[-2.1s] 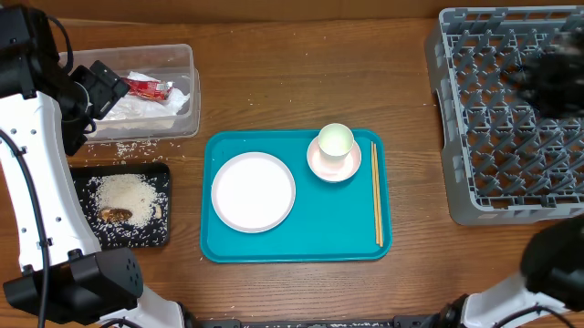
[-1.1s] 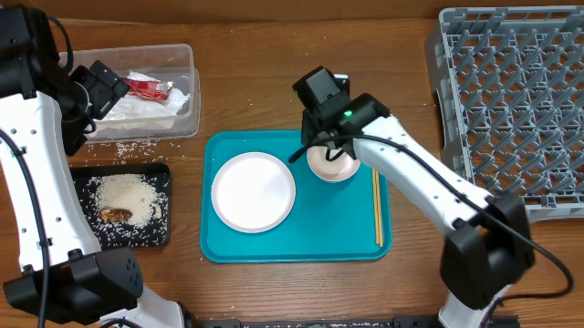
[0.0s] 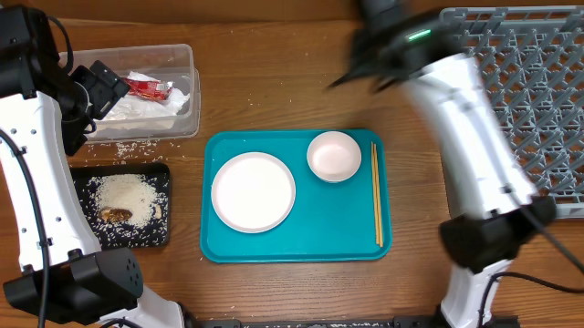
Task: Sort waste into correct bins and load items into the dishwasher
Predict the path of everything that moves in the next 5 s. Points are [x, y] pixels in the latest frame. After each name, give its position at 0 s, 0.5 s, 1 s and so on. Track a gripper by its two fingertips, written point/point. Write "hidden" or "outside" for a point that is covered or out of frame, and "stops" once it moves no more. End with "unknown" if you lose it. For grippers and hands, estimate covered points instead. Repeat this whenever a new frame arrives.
small white cup: hidden [580, 58] [582, 56] [581, 77] [580, 97] [574, 116] stops
robot's right gripper: [385, 53]/[385, 53] outside outside outside outside outside [447, 72]/[467, 87] [300, 115]/[339, 108] [297, 161]/[327, 159] [296, 161]/[316, 162] [318, 134]/[318, 134]

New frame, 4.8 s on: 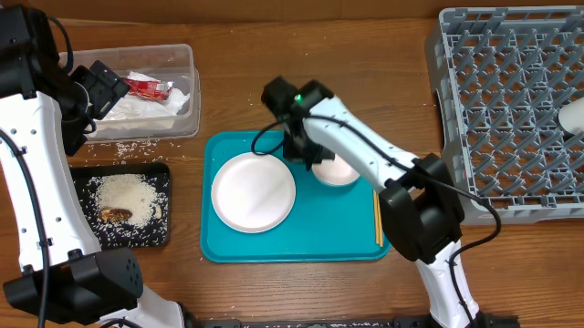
robot's right gripper: [313, 159]/[313, 159] [404, 35]/[404, 35] outside outside outside outside outside [425, 20]/[459, 38] [351, 94]/[397, 98] [359, 170]/[395, 170] [349, 185]/[372, 183]

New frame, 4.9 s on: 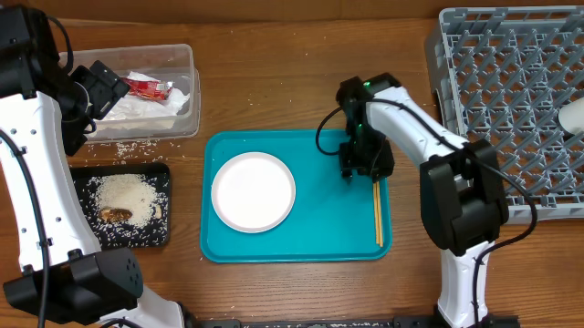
wooden chopstick: [375, 193] [375, 193] [376, 194] [376, 195] [374, 195] [374, 195] [372, 196] [365, 195] [401, 148] [473, 88] [505, 77]
robot's right gripper: [351, 184]/[374, 182] [351, 178]/[374, 175] [352, 176]/[375, 173] [354, 178]/[376, 175] [349, 173]/[373, 170] [351, 172]/[374, 170] [351, 176]/[375, 173] [359, 179]/[360, 179] [385, 116]/[385, 116] [502, 57]/[502, 57] [492, 59]/[501, 59]

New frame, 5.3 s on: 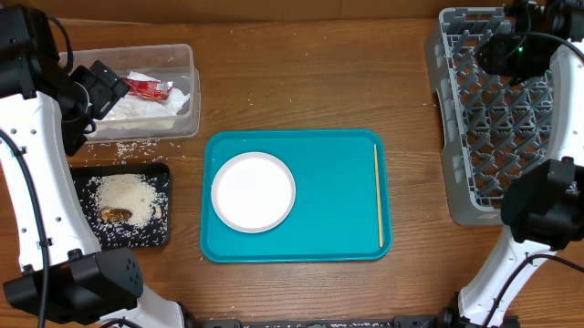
wooden chopstick: [378, 195] [378, 195] [378, 195] [378, 195] [377, 195] [375, 196] [401, 144] [462, 61] [495, 60] [473, 76] hidden
robot's right gripper: [477, 63]/[496, 65] [434, 91]/[454, 100] [381, 163]/[406, 164] [359, 185]/[383, 184] [360, 190]/[382, 189] [370, 184]/[374, 184] [382, 124]/[382, 124] [494, 40]/[494, 40] [496, 51]/[498, 51] [467, 65]/[486, 67] [448, 64]/[465, 69]

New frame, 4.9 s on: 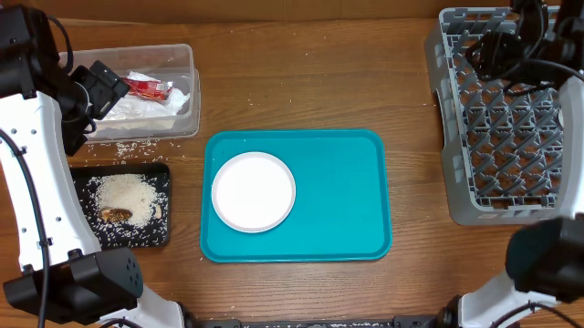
pale pink plate: [253, 192] [253, 192] [253, 192] [253, 192] [253, 192] [253, 191] [255, 186] [255, 185] [255, 185] [262, 187] [325, 148]
robot's right gripper: [462, 57]/[481, 60] [330, 116]/[354, 110] [241, 166]/[280, 143] [232, 229]/[253, 209] [231, 239]/[245, 220] [243, 240]/[254, 226] [271, 197]/[278, 193] [314, 142]/[337, 143] [290, 180]/[313, 183] [298, 194]/[301, 194] [352, 158]/[352, 158]

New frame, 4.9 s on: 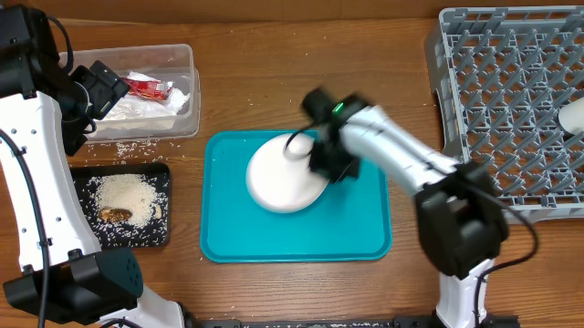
pale pink plate: [288, 172] [471, 49] [507, 30] [492, 28] [483, 31] [476, 36] [472, 38] stops
robot's right gripper: [327, 181]/[327, 182] [516, 56]/[516, 56] [557, 56]/[557, 56] [525, 54]/[525, 54] [511, 60]/[516, 63] [470, 45]/[515, 63] [447, 74]/[507, 88] [443, 189]/[500, 200] [445, 225]/[504, 236] [450, 200]/[506, 212] [438, 177]/[488, 181]

